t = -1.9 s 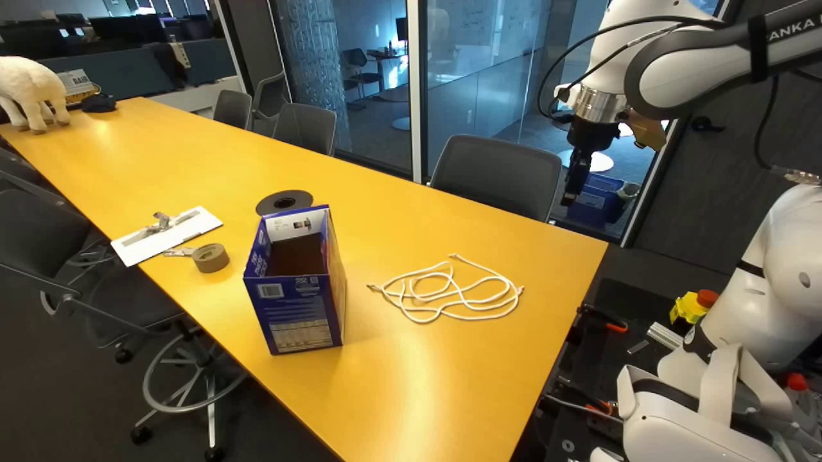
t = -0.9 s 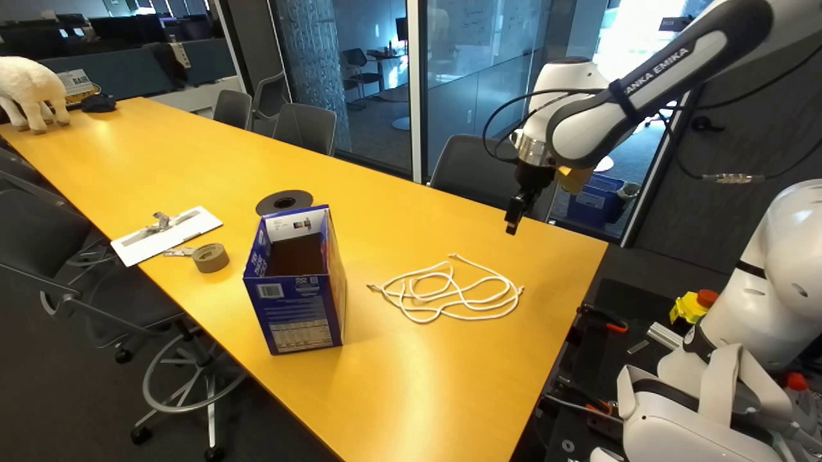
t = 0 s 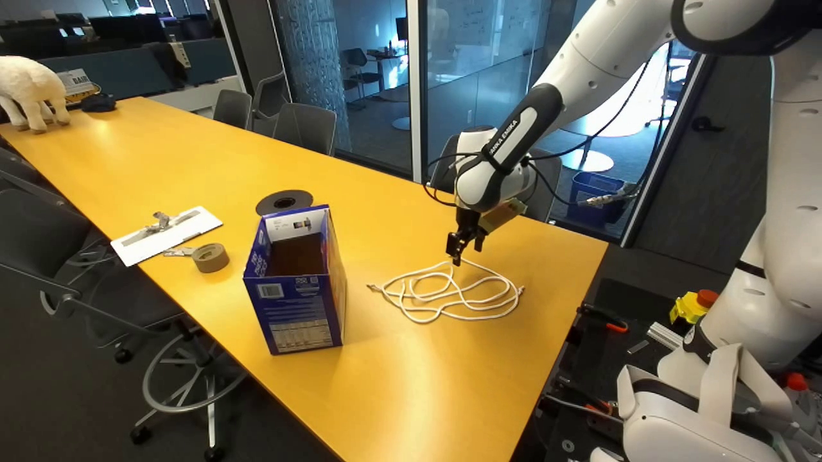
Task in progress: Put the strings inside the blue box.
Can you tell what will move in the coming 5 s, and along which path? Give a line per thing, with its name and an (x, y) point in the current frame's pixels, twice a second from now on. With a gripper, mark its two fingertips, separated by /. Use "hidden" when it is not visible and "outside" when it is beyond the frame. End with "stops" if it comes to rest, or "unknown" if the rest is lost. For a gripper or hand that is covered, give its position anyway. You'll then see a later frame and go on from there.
white string: (453, 291) (453, 291) (453, 291) (453, 291) (453, 291) (453, 291) (453, 291) (453, 291) (448, 285) (431, 268) (406, 235)
gripper: (477, 251)/(458, 265) (471, 265)/(452, 279) (469, 271)/(451, 285) (470, 273)/(451, 287) (470, 273)/(451, 288) (468, 276)/(454, 288) (462, 279)/(457, 283) (460, 280)/(459, 280) (452, 260)/(451, 261) (429, 209)/(429, 210) (395, 139)/(394, 140)

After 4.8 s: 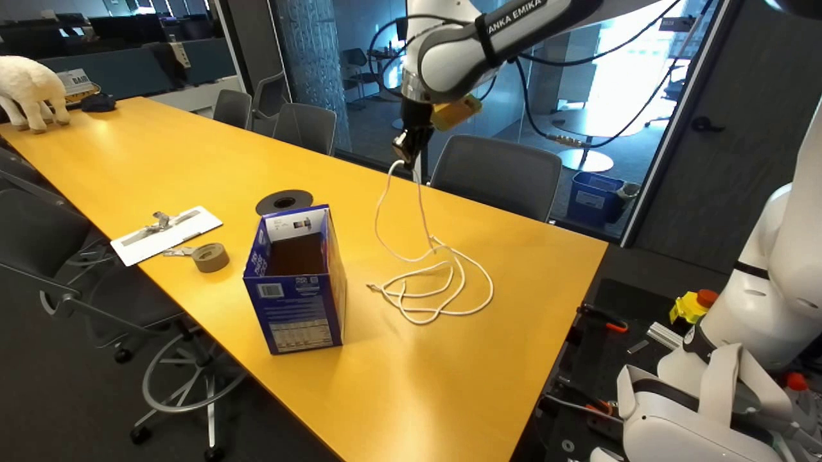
white string: (415, 250) (393, 214) (374, 212) (348, 232) (346, 248) (361, 262) (374, 273) stops
gripper: (409, 168)/(408, 169) (375, 101)/(374, 102) (329, 70)/(328, 70) (286, 113)/(284, 113) (273, 166)/(271, 166) (292, 202)/(286, 204) (315, 191)/(288, 200) (345, 172)/(311, 185) (384, 171)/(358, 188) (418, 209)/(394, 227) (441, 257)/(415, 273)

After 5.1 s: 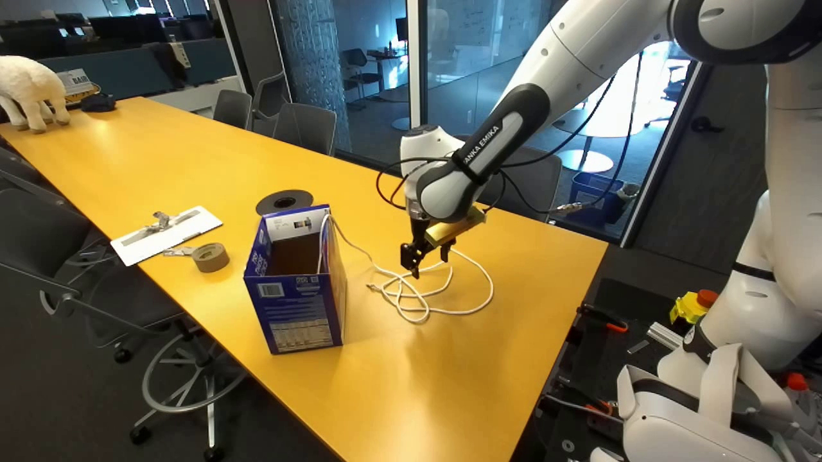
white string: (374, 273) (374, 273) (374, 273) (374, 273) (374, 273) (374, 273) (374, 273) (371, 267) (363, 257) (351, 227) (323, 197)
gripper: (443, 261)/(417, 277) (452, 286)/(424, 299) (452, 293)/(422, 304) (448, 292)/(418, 302) (446, 295)/(417, 304) (445, 295)/(417, 305) (434, 299)/(422, 303) (429, 300)/(428, 300) (407, 259)/(406, 259) (365, 183)/(364, 183) (319, 119)/(317, 118)

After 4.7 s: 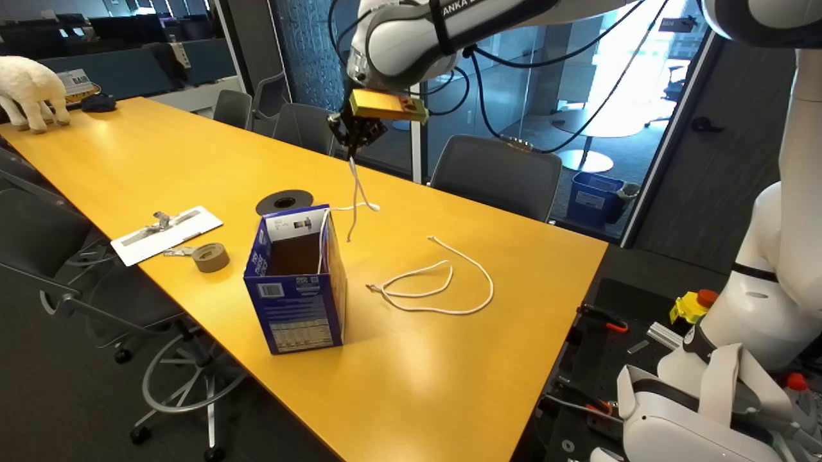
white string: (345, 213) (312, 189) (297, 211) hidden hidden hidden hidden hidden hidden hidden hidden
gripper: (349, 158)/(347, 158) (304, 107)/(302, 107) (276, 132)/(274, 132) (285, 172)/(283, 173) (311, 182)/(290, 187) (340, 173)/(301, 185) (371, 174)/(336, 191) (408, 203)/(383, 224) (417, 229)/(401, 251) (411, 255)/(402, 279) (405, 264)/(400, 288)

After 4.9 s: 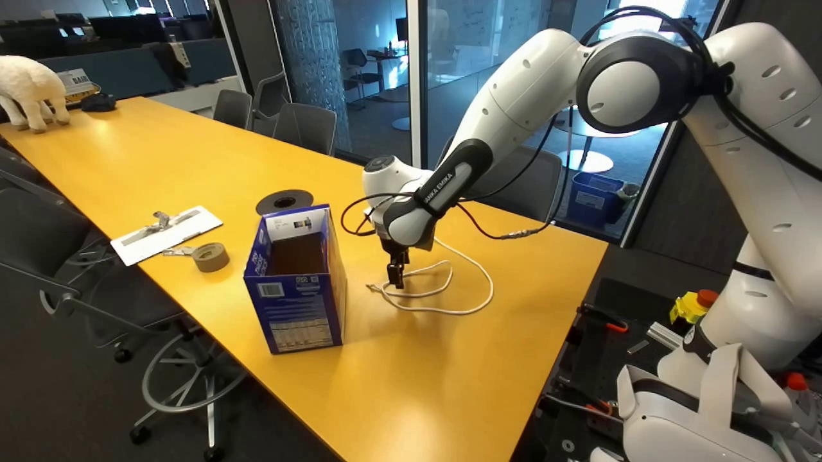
gripper: (406, 264)/(401, 287) (403, 267)/(401, 290) (399, 272)/(398, 294) (393, 271)/(391, 293) (391, 273)/(390, 295) (387, 277)/(386, 299) (388, 282)/(388, 304) (383, 283)/(380, 305) (382, 283)/(379, 306) (383, 285)/(380, 305) (385, 295)/(384, 301)

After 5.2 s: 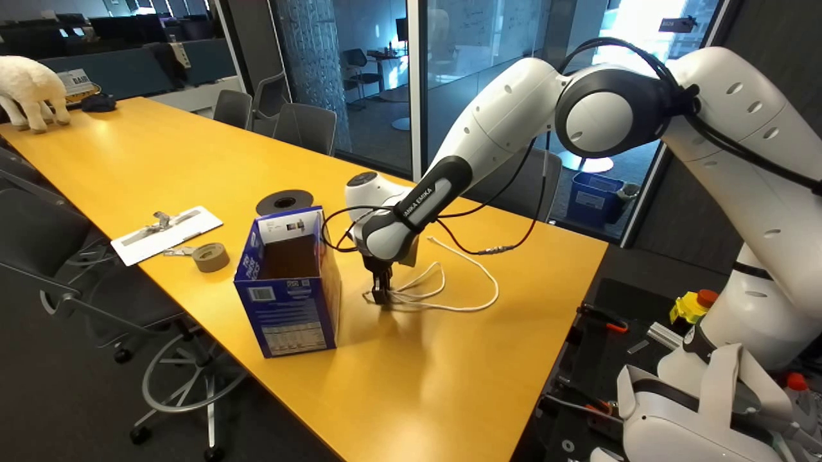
white string: (435, 285) (439, 277) (414, 262) (383, 245) (352, 228) (336, 233) (321, 241) (323, 256) (332, 269) (343, 284) (347, 286)
gripper: (387, 298)/(387, 300) (395, 284)/(395, 286) (397, 235)/(396, 236) (371, 186)/(370, 188) (320, 162)/(318, 163) (278, 158)/(276, 160) (264, 173)/(262, 174) (275, 205)/(273, 206) (293, 206)/(285, 214) (312, 198)/(291, 217) (340, 222)/(317, 241)

